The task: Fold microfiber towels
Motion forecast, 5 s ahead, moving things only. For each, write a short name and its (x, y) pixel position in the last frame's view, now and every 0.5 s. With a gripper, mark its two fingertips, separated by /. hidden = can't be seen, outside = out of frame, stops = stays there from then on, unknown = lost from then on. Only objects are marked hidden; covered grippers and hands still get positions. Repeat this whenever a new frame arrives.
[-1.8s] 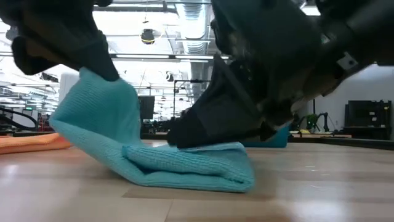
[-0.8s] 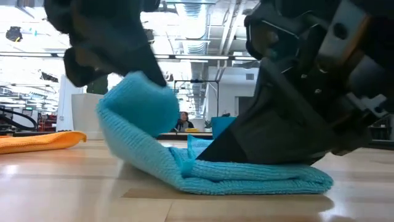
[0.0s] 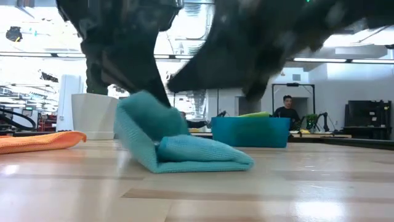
teal microfiber towel: (175, 141) (181, 139) (182, 139) (184, 140) (186, 139) (188, 140) (191, 141) (195, 145) (196, 147) (197, 149) (196, 152)
robot's left gripper: (168, 108)/(168, 108) (188, 99)/(188, 99) (186, 100)/(186, 100) (194, 95)/(194, 95) (197, 93)/(197, 93) (200, 93)/(200, 93) (211, 89)/(211, 89) (217, 103)/(217, 103) (224, 97)/(225, 96) (221, 100)/(235, 84) (168, 76)/(180, 64)
robot's right gripper: (167, 96)/(168, 97) (172, 128)/(174, 128) (165, 129)/(167, 129) (159, 135)/(161, 135) (149, 137)/(151, 137) (245, 109)/(244, 109) (238, 167)/(238, 166) (232, 165)/(232, 164) (233, 165)/(233, 164) (273, 159)/(271, 158) (188, 60)/(189, 61)

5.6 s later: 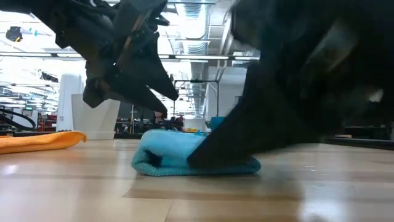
robot's left gripper: (165, 108)/(176, 98) (174, 97)/(185, 84) (183, 133)/(196, 121) (172, 147)/(185, 139) (189, 93)/(201, 78) (177, 128)/(179, 126) (182, 179)/(182, 179) (182, 180)/(183, 180) stops
robot's right gripper: (190, 165)/(190, 165) (227, 133)/(227, 133) (225, 135)/(226, 135) (218, 155)/(219, 156) (220, 173)/(221, 173) (219, 172)/(220, 172) (203, 81)/(203, 82) (167, 150)/(167, 151) (147, 100)/(148, 100) (133, 153)/(134, 153) (145, 97)/(145, 97)

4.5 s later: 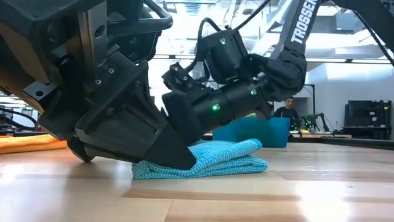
teal microfiber towel: (200, 158) (201, 158) (201, 158) (208, 156) (214, 156) (215, 156) (217, 155) (225, 155) (231, 152) (226, 152) (225, 154)
robot's left gripper: (181, 183)/(182, 183) (182, 183)/(182, 183) (183, 181)/(183, 181) (189, 169)/(190, 168) (203, 100)/(204, 100) (218, 99)/(219, 99) (214, 125)/(214, 125) (205, 154)/(206, 154) (193, 140)/(193, 140) (204, 82)/(204, 82) (191, 89)/(191, 89)
robot's right gripper: (133, 153)/(134, 153) (145, 97)/(145, 97) (190, 117)/(190, 118) (205, 179)/(205, 178) (219, 93)/(219, 93) (260, 183)/(259, 183) (312, 71)/(310, 73) (331, 114)/(330, 118) outside outside (326, 101)/(355, 132)

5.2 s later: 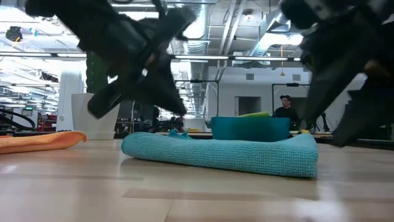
teal microfiber towel: (225, 154) (225, 154) (215, 150) (249, 143) (265, 117) (260, 111) (256, 111) (253, 113) stops
robot's left gripper: (185, 112)/(185, 112) (181, 126)/(181, 126) (186, 118)/(186, 118) (184, 33)/(184, 33) (175, 25)/(175, 25) (168, 35)/(168, 35) (163, 42)/(163, 42) (162, 46)/(162, 45) (92, 58)/(96, 50) outside outside
robot's right gripper: (309, 126)/(339, 152) (288, 164)/(319, 182) (281, 173)/(284, 174) (302, 143)/(302, 143) (288, 86)/(288, 86) (263, 83)/(263, 83) (255, 104)/(255, 104) (247, 105)/(246, 104) (236, 74)/(239, 73) (255, 18)/(259, 25) (268, 17)/(272, 26)

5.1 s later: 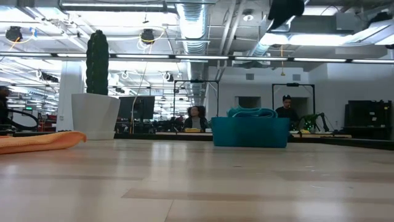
orange microfiber towel: (37, 143) (37, 143) (37, 143) (38, 143) (31, 142) (11, 139) (22, 118) (53, 86) (83, 54) (47, 76) (18, 93)
robot's right gripper: (269, 21)/(272, 30) (270, 23)/(272, 33) (270, 23)/(272, 33) (268, 22)/(270, 32) outside/(248, 14) outside/(152, 8) (62, 54)/(78, 71) (47, 86)/(66, 99) (106, 13)/(112, 34) outside/(109, 15) (43, 53)/(44, 60)

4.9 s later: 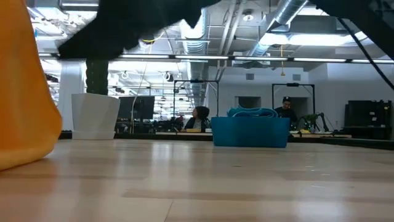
orange microfiber towel: (18, 93) (15, 93) (15, 93) (39, 80) (132, 53) (174, 30) (193, 47) (188, 77) (172, 106) (157, 133) (148, 131)
robot's left gripper: outside outside outside outside outside outside outside (24, 15)/(24, 15) outside outside outside
robot's right gripper: (60, 45)/(59, 56) (41, 114)/(42, 111) (34, 115)/(33, 110) (88, 105)/(88, 105) (206, 4)/(206, 5) outside (271, 19)/(272, 19) (331, 12)/(331, 13) (384, 63)/(384, 63) (300, 137)/(300, 137) (272, 132)/(272, 132)

